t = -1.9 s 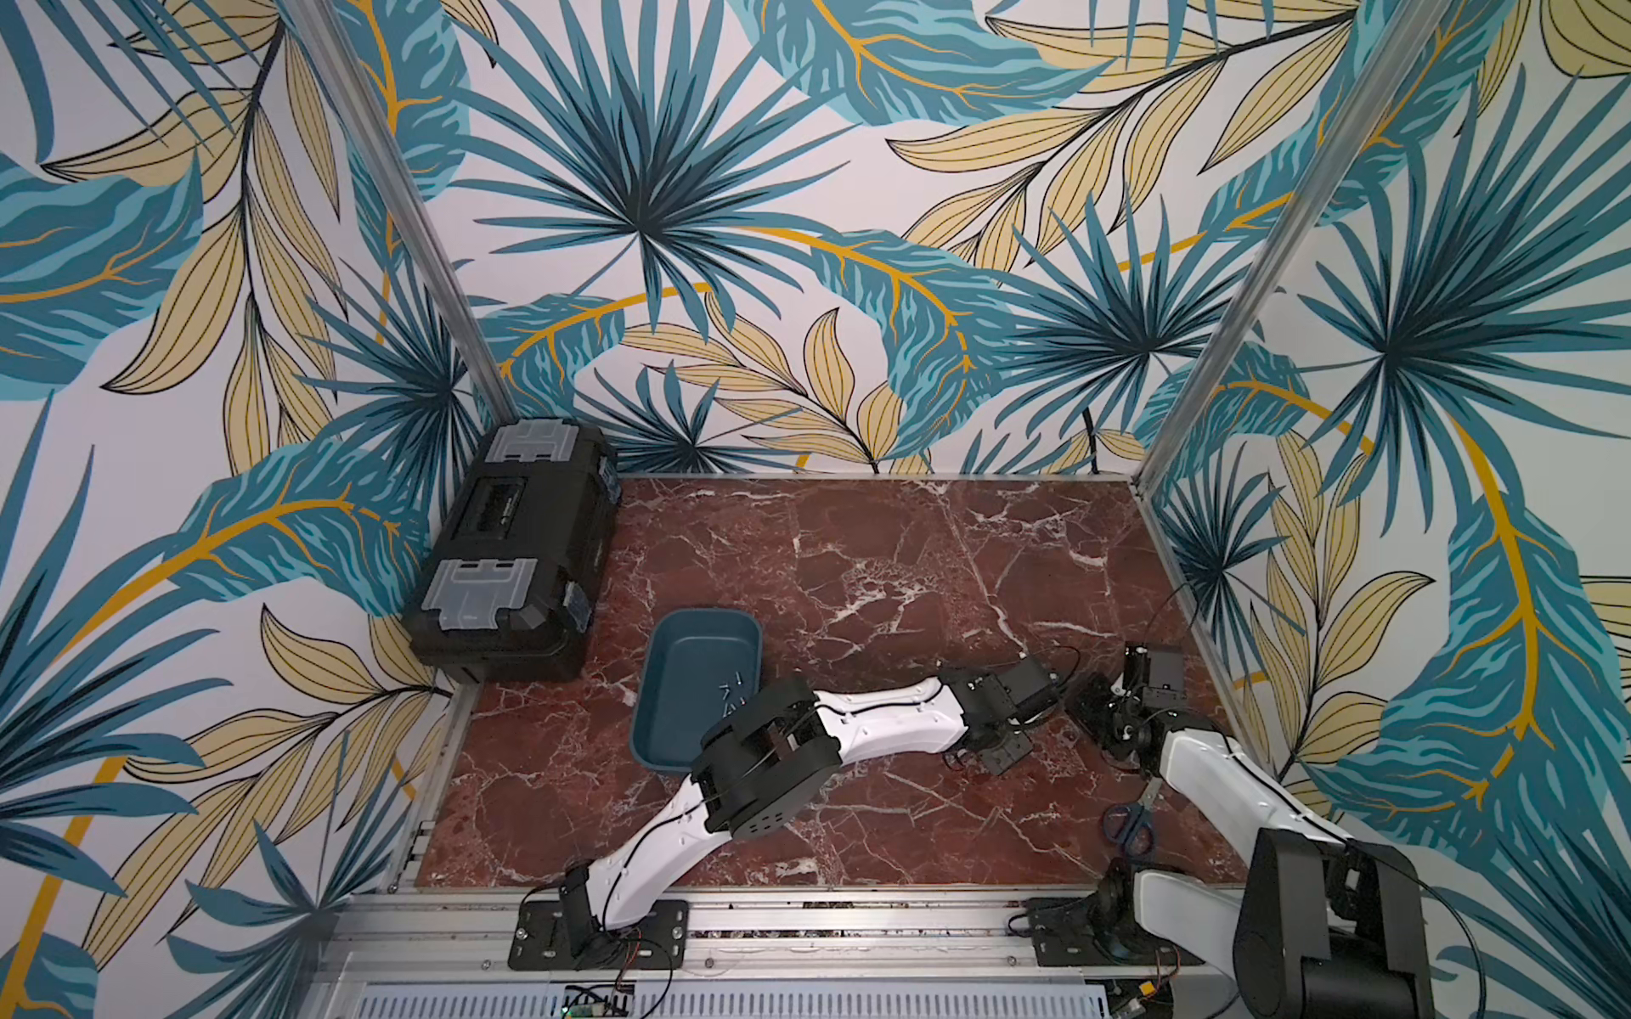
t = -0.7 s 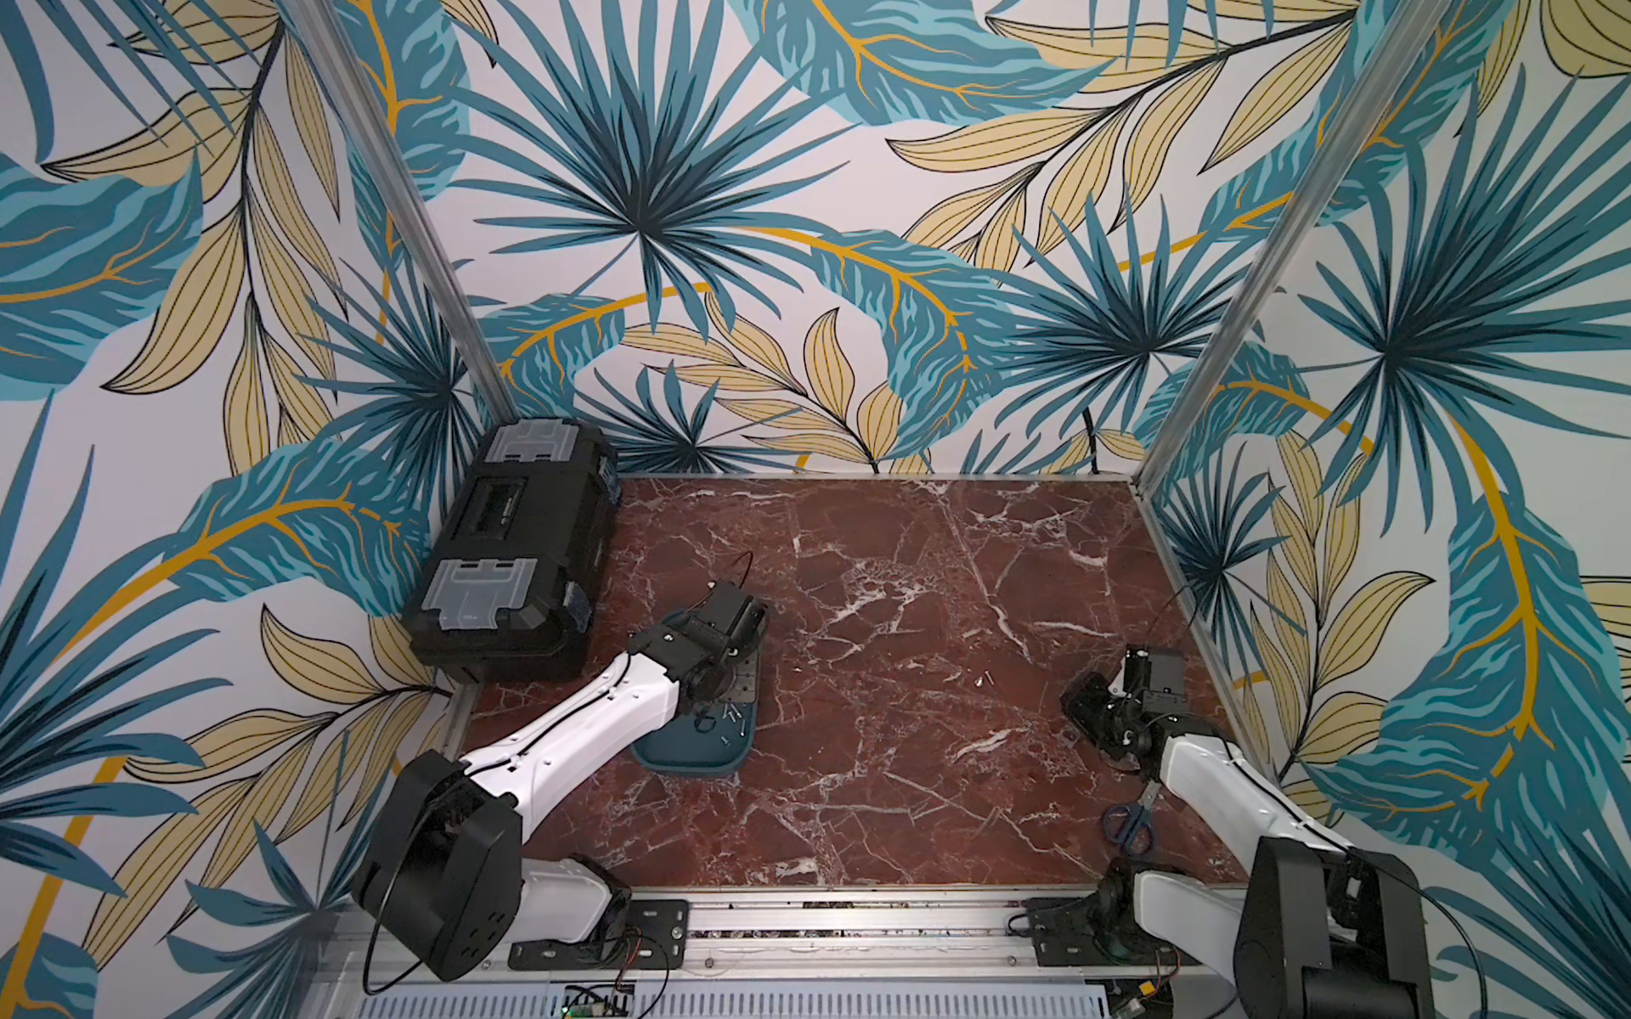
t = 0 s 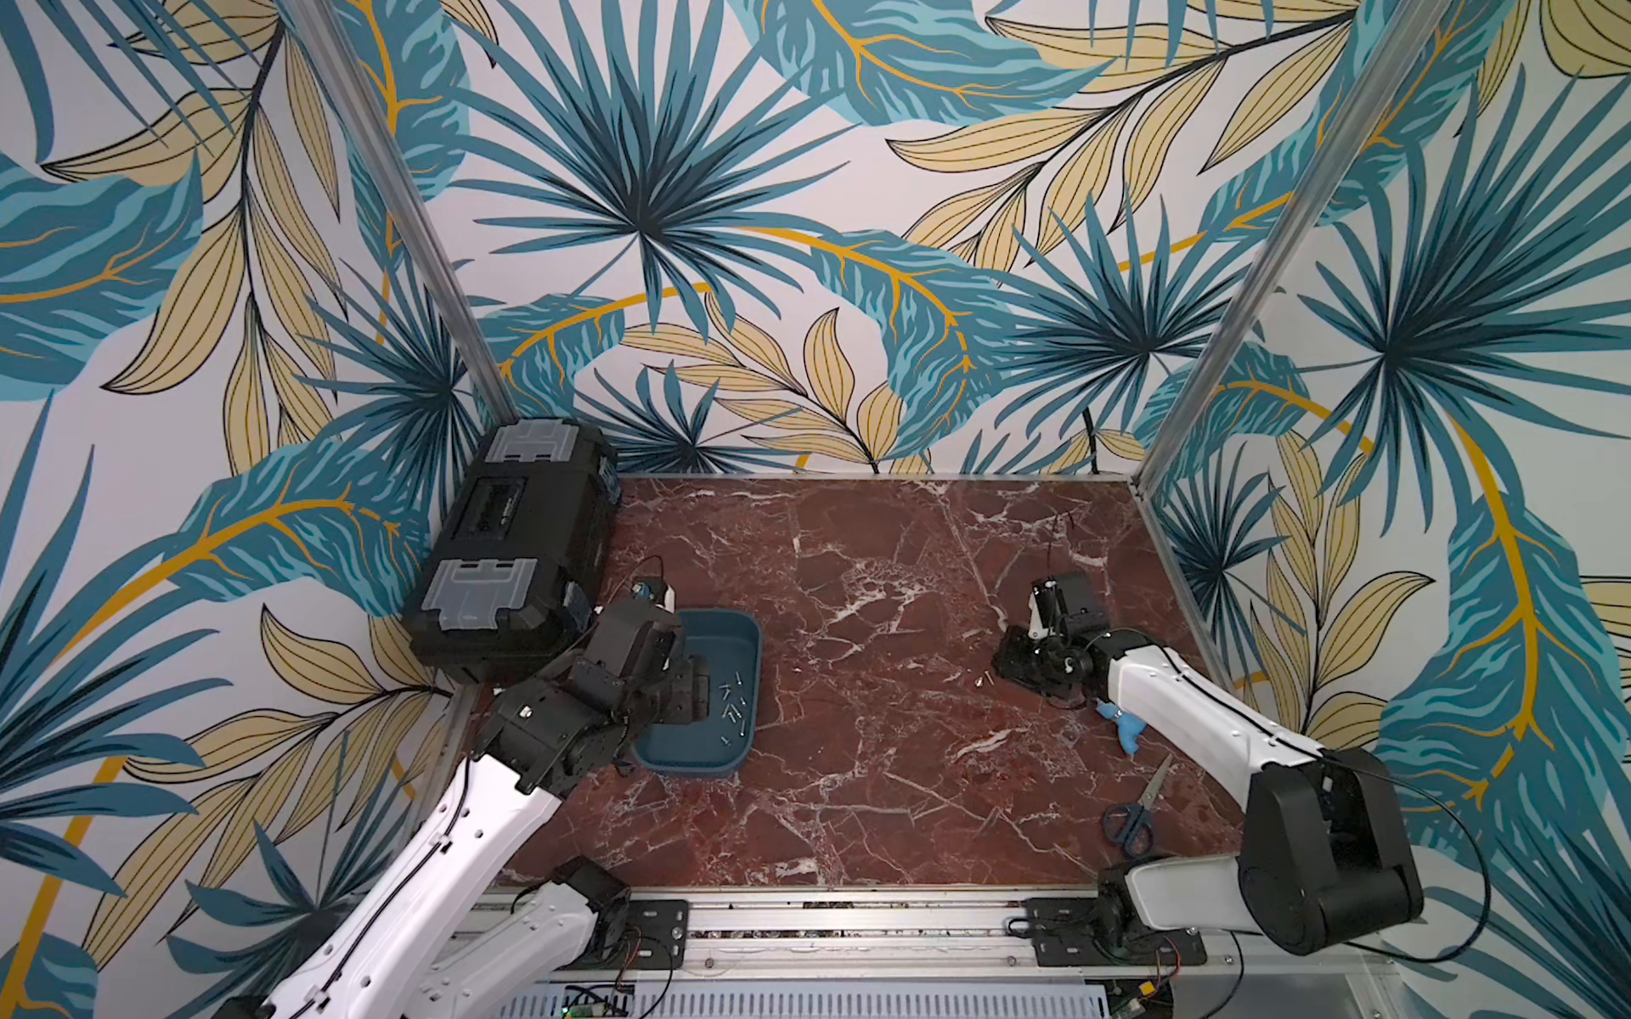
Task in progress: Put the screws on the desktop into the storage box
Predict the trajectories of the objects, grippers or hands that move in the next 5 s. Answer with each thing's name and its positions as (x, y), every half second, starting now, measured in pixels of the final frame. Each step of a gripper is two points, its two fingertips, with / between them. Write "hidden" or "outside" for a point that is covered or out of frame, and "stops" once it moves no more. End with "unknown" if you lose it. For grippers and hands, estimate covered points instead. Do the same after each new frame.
left gripper: (698, 667)/(698, 706) (696, 673)/(696, 711) (696, 673)/(696, 711) (696, 673)/(696, 711) (698, 673)/(698, 711) (698, 673)/(698, 711) (693, 673)/(693, 711) (703, 675)/(703, 713) (852, 702)/(868, 708) (957, 708)/(978, 705) (979, 705)/(997, 701)
right gripper: (996, 670)/(1007, 650) (968, 675)/(979, 657) (966, 675)/(976, 660) (963, 675)/(974, 662) (963, 675)/(971, 667) (836, 670)/(841, 662) (721, 688)/(729, 678) (818, 655)/(828, 639) (990, 693)/(1004, 676) (1059, 713)/(1074, 695) (1053, 712)/(1069, 694)

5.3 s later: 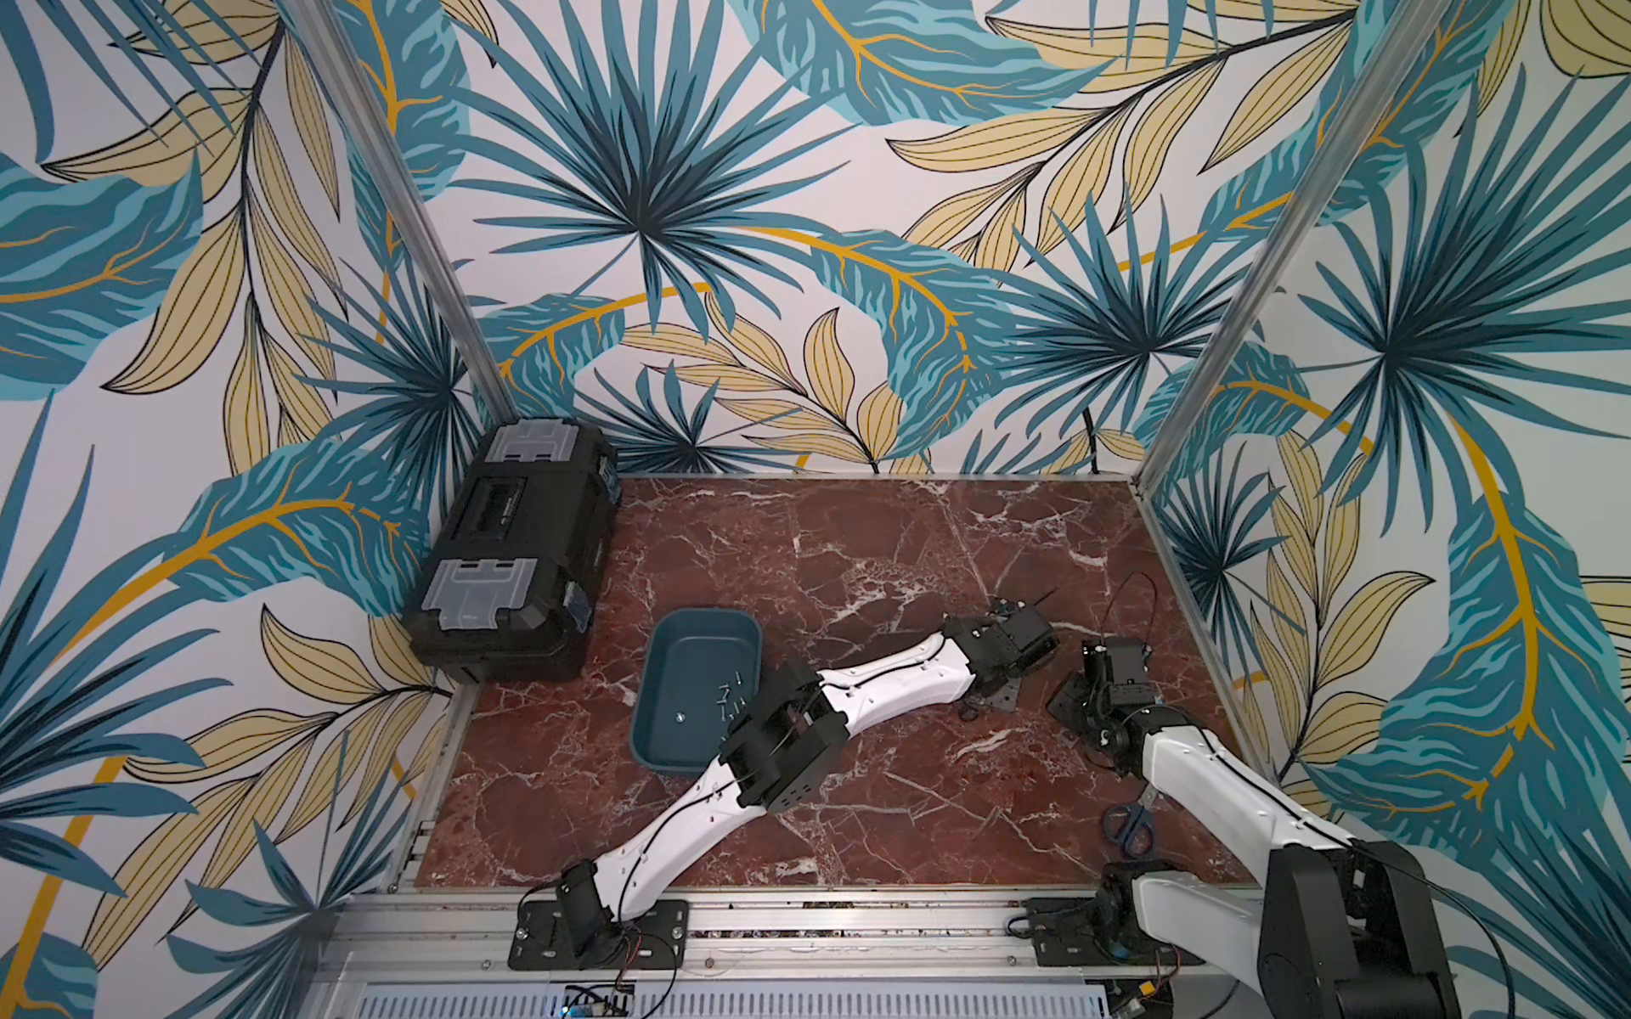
left gripper: (991, 703)/(1009, 698) (994, 701)/(1009, 695) (993, 701)/(1008, 696) (989, 704)/(1001, 699) (978, 708)/(988, 703) (973, 711)/(982, 706) (969, 712)/(977, 707) (966, 708)/(973, 703) (947, 698)/(955, 692) (845, 688)/(853, 683) (722, 694)/(732, 690)

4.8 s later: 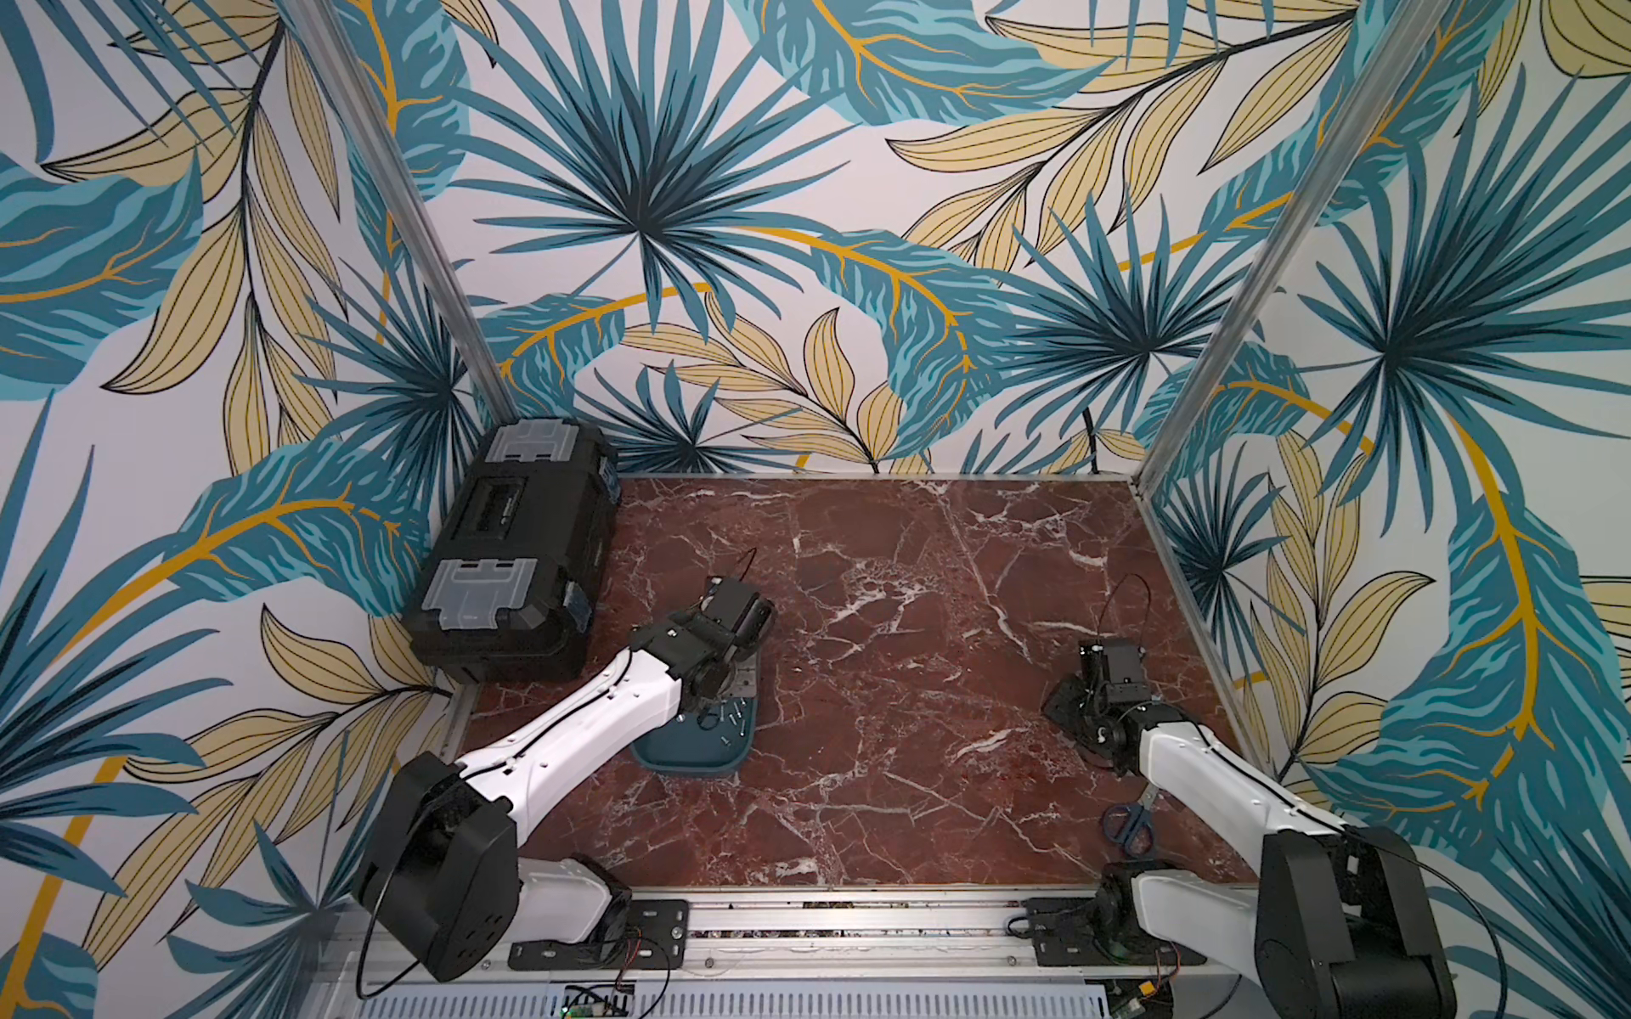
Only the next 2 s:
left gripper: (729, 693)/(737, 688) (712, 695)/(726, 692) (582, 712)/(675, 683) (540, 704)/(648, 676) (595, 656)/(686, 651)
right gripper: (1045, 711)/(1060, 693) (1045, 711)/(1060, 693) (1063, 668)/(1089, 644) (1064, 674)/(1108, 654) (1048, 651)/(1115, 652)

